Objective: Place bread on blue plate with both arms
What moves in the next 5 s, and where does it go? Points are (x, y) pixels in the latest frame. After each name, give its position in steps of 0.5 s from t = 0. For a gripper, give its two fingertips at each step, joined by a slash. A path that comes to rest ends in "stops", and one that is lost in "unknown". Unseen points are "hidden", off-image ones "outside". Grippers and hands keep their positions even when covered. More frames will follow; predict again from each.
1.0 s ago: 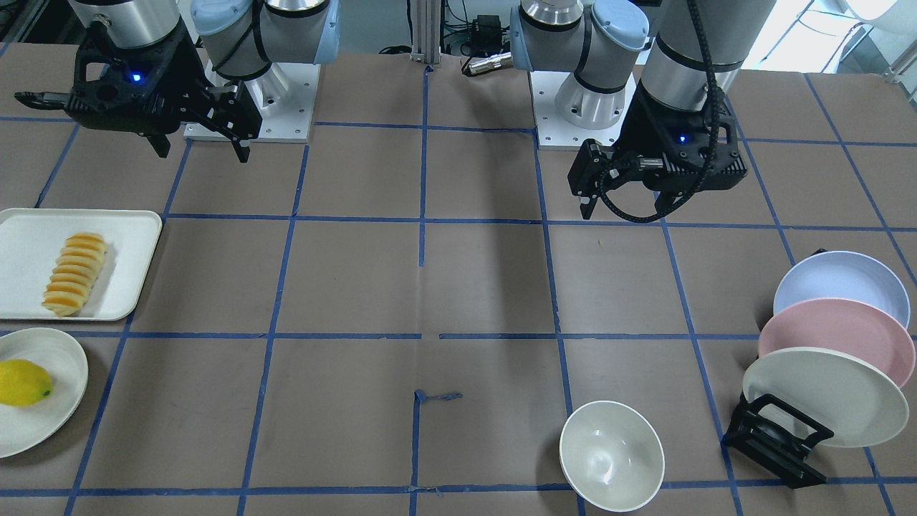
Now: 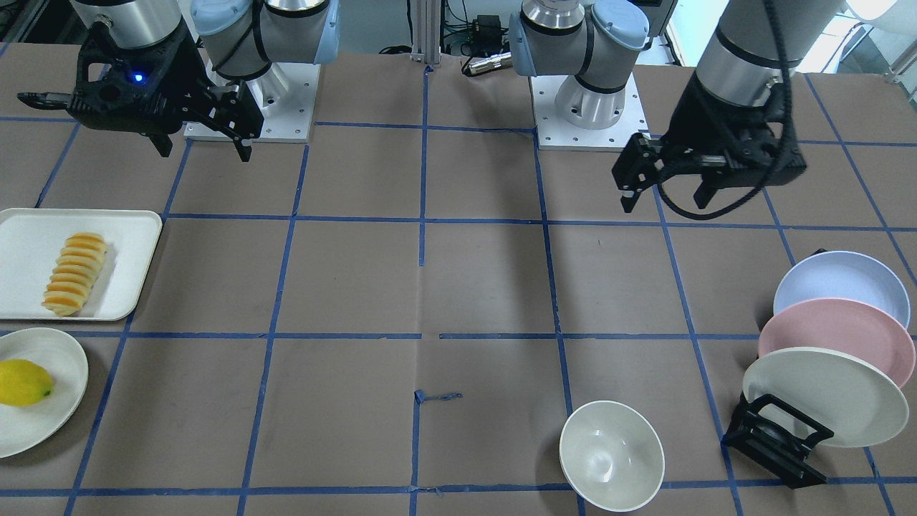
blue plate: (841, 295) (841, 295) (841, 295) (841, 295) (841, 295) (846, 290) (852, 284) (835, 269) (782, 239) (730, 208) (625, 235)
ridged yellow bread loaf: (76, 272) (76, 272) (76, 272) (76, 272) (76, 272) (76, 272) (76, 272) (70, 270) (56, 263) (42, 256) (54, 254)
robot's left gripper: (693, 204)/(627, 207) (819, 210)/(766, 226) outside/(888, 241) outside (901, 244)/(874, 275) (890, 249)/(870, 273) (885, 259)/(883, 262) (900, 247)/(900, 247) (891, 179)/(891, 179) (807, 175)/(807, 175) (666, 219)/(666, 219)
robot's right gripper: (246, 157)/(173, 152) (243, 166)/(171, 160) (179, 194)/(111, 188) (101, 219)/(38, 217) (74, 257)/(16, 255) (69, 276)/(15, 273) (89, 280)/(40, 277) (96, 275)/(51, 272) (68, 269)/(58, 268) (46, 254)/(36, 254) (55, 251)/(47, 252)

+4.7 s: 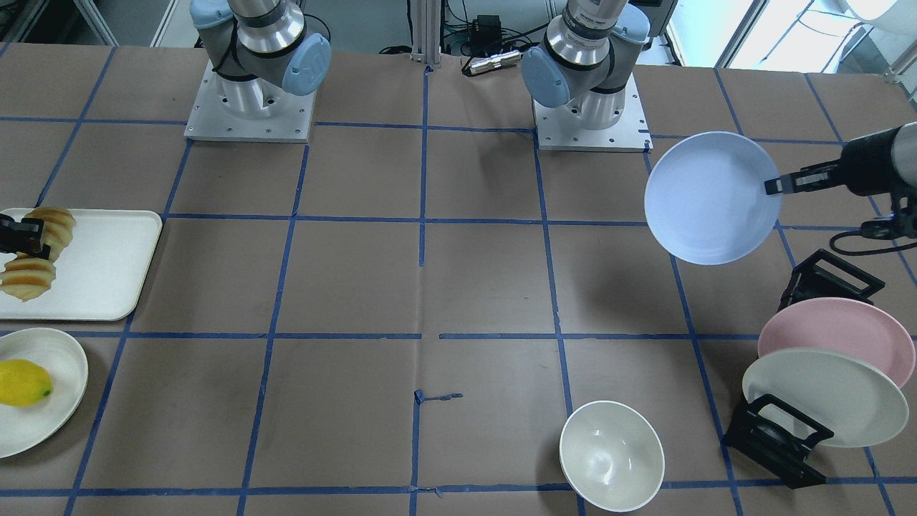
blue plate: (712, 198) (578, 255) (453, 309) (430, 326) stops
ridged yellow bread loaf: (37, 254) (63, 254) (96, 255) (229, 271) (292, 285) (354, 299) (403, 310) (412, 313) (421, 317) stops
robot's left gripper: (762, 189)/(762, 189) (616, 236)/(616, 236) (507, 297)/(507, 297) (483, 315)/(483, 315) (490, 321)/(480, 322) (558, 327)/(508, 332) (608, 281)/(546, 286) (627, 203)/(559, 205) (635, 179)/(565, 178) (633, 174)/(564, 171) (631, 182)/(562, 175)
robot's right gripper: (46, 253)/(36, 253) (62, 250)/(54, 251) (102, 255)/(95, 256) (231, 270)/(223, 270) (312, 278)/(305, 278) (362, 289)/(355, 290) (410, 300)/(403, 300) (434, 310)/(428, 310) (444, 312)/(420, 312) (454, 311)/(402, 311) (396, 281)/(337, 278)

